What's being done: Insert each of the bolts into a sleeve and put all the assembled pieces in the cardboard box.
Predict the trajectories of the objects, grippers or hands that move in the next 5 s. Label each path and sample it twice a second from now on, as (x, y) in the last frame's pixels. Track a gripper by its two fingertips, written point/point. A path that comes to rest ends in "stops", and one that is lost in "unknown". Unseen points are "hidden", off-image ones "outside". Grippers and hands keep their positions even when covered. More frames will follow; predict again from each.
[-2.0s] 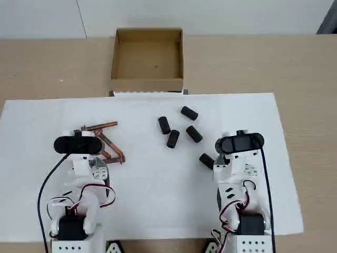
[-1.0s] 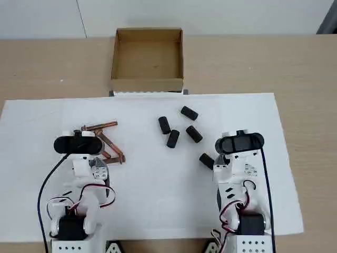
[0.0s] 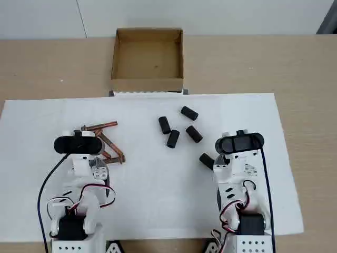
black cylindrical sleeve: (209, 161) (209, 161) (209, 161) (209, 161) (209, 161) (209, 161) (209, 161) (210, 160) (212, 158) (215, 156) (224, 158)
left gripper: (92, 155)/(97, 155) (90, 147)/(95, 148) (83, 141)/(88, 141) (77, 137)/(84, 137) (78, 137)/(86, 139) (82, 141)/(90, 142) (86, 144)/(93, 146) (87, 146)/(95, 148) (87, 146)/(95, 148) (87, 146)/(95, 149) (91, 148)/(97, 154)
right gripper: (223, 150)/(228, 149) (227, 151)/(232, 150) (234, 143)/(240, 143) (233, 140)/(241, 138) (219, 145)/(230, 141) (212, 153)/(223, 146) (205, 161)/(216, 151) (203, 163)/(214, 154) (206, 161)/(216, 153) (209, 159)/(219, 152) (218, 160)/(228, 154)

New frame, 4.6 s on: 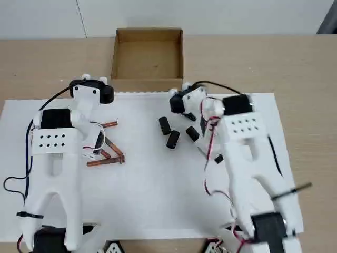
black cylindrical sleeve: (216, 156) (226, 159) (236, 161) (246, 164) (246, 164) (246, 164) (246, 164) hidden hidden hidden hidden
copper-coloured bolt: (106, 161) (106, 161) (106, 161) (106, 161) (106, 161) (106, 165) (106, 165) hidden hidden (121, 124) (121, 133)
left gripper: (87, 147)/(95, 149) (92, 148)/(98, 155) (97, 150)/(101, 162) (102, 151)/(104, 169) (107, 153)/(109, 169) (110, 160)/(112, 170) (111, 161)/(112, 168) (109, 136)/(112, 143) (111, 117)/(117, 123) (117, 114)/(126, 118) (116, 122)/(126, 124)
right gripper: (210, 159)/(220, 151) (220, 161)/(230, 155) (230, 163)/(241, 158) (240, 165)/(252, 161) (240, 165)/(252, 161) (240, 165)/(252, 161) (240, 165)/(252, 161) (242, 165)/(253, 161) (246, 166)/(257, 162) (250, 168)/(262, 165) (226, 158)/(238, 155)

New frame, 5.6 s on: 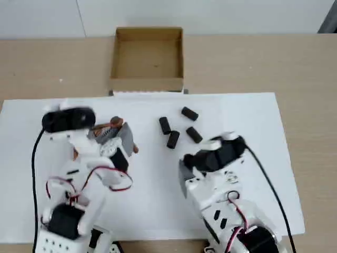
copper-coloured bolt: (126, 135) (137, 145) (150, 154) (153, 157) (158, 165) (163, 174) (167, 181) hidden hidden (193, 127) (174, 74)
left gripper: (114, 125)/(126, 123) (123, 137)/(137, 133) (136, 144)/(151, 142) (140, 147)/(154, 144) (144, 153)/(159, 152) (149, 161)/(163, 163) (154, 164)/(166, 174) (139, 153)/(148, 165) (110, 141)/(116, 141) (97, 145)/(102, 145) (98, 151)/(104, 151)
right gripper: (181, 161)/(192, 155) (164, 178)/(174, 171) (162, 179)/(173, 171) (160, 178)/(171, 170) (159, 180)/(169, 172) (158, 182)/(169, 174) (158, 182)/(169, 174) (162, 177)/(173, 169) (176, 164)/(187, 157) (184, 122)/(195, 118) (167, 72)/(178, 68)

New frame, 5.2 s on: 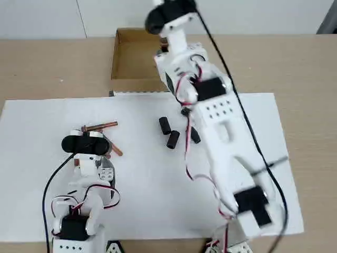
black cylindrical sleeve: (165, 51) hidden hidden hidden hidden hidden hidden (175, 59) stops
copper-coloured bolt: (167, 53) hidden hidden hidden hidden hidden hidden (175, 63) stops
black cylindrical sleeve: (194, 134) hidden (194, 134) (194, 134) (194, 134) (194, 134) (194, 134) (194, 134) (196, 134) (199, 130) (202, 125)
right gripper: (160, 52)/(171, 49) (159, 58)/(168, 52) (158, 59)/(172, 46) (159, 59)/(175, 47) (166, 71)/(182, 61) (176, 100)/(193, 92) (182, 122)/(199, 115) (185, 135)/(201, 126) (189, 136)/(202, 128) (194, 133)/(204, 127) (203, 133)/(214, 127)

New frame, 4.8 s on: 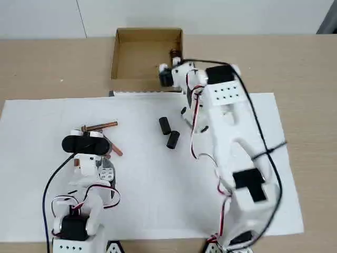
left gripper: (99, 153)/(104, 154) (96, 150)/(102, 151) (84, 140)/(90, 140) (69, 139)/(76, 138) (66, 142)/(78, 140) (65, 140)/(81, 138) (64, 139)/(80, 137) (68, 139)/(84, 138) (73, 138)/(83, 138) (73, 134)/(82, 135) (71, 129)/(80, 130)
right gripper: (196, 128)/(206, 122) (215, 143)/(226, 138) (239, 165)/(251, 162) (246, 174)/(257, 171) (255, 173)/(267, 172) (255, 173)/(267, 172) (255, 173)/(267, 172) (255, 173)/(267, 172) (255, 173)/(267, 172) (254, 172)/(266, 170) (253, 163)/(266, 162)

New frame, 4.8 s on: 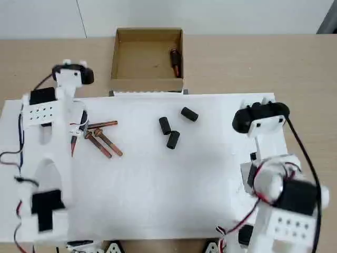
black cylindrical sleeve: hidden hidden hidden hidden (169, 162) (161, 170) (158, 172) (156, 173) (156, 173) (157, 170) (157, 167)
copper-coloured bolt: (74, 140) (75, 143) (85, 146) (95, 149) (106, 147) (126, 148) (139, 153) (145, 161) (151, 171) (158, 174) (165, 176)
left gripper: (72, 130)/(81, 131) (71, 129)/(80, 129) (77, 133)/(87, 132) (83, 138)/(95, 135) (91, 138)/(104, 134) (110, 139)/(124, 135) (124, 142)/(137, 139) (130, 148)/(143, 146) (137, 158)/(149, 157) (143, 163)/(153, 165) (136, 158)/(154, 163)
right gripper: (252, 170)/(264, 168) (255, 154)/(267, 152) (223, 156)/(235, 152) (191, 158)/(202, 152) (164, 166)/(175, 159) (156, 174)/(166, 166) (153, 176)/(163, 168) (151, 178)/(161, 169) (151, 178)/(161, 169) (153, 174)/(163, 166) (153, 172)/(163, 163)

